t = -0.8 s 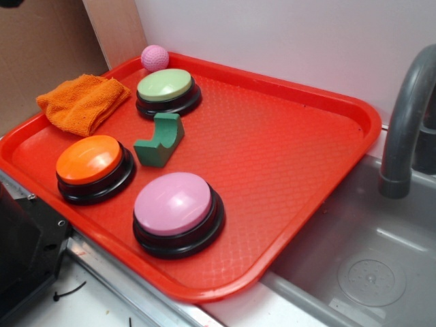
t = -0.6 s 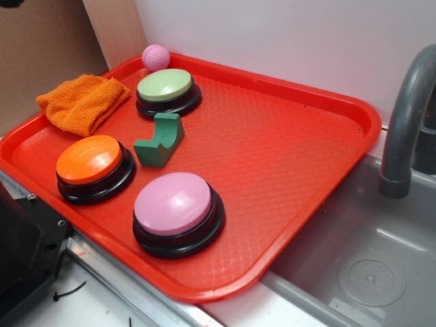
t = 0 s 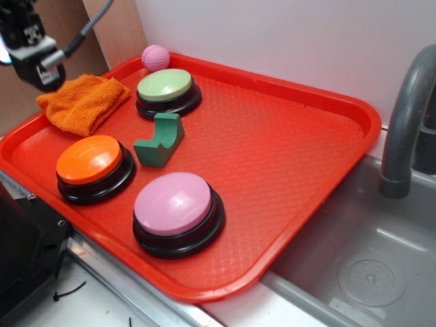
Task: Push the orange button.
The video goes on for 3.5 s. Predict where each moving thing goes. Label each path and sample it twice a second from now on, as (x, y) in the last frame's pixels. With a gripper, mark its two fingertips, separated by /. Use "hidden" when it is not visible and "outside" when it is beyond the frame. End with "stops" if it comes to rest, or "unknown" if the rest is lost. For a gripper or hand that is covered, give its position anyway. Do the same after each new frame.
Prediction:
robot's right gripper: (13, 56)/(50, 74) (67, 109)/(95, 132) (98, 138)/(124, 162) (96, 142)/(122, 166) (79, 130)/(105, 154) (69, 114)/(96, 137) (61, 101)/(90, 123) (51, 88)/(82, 111)

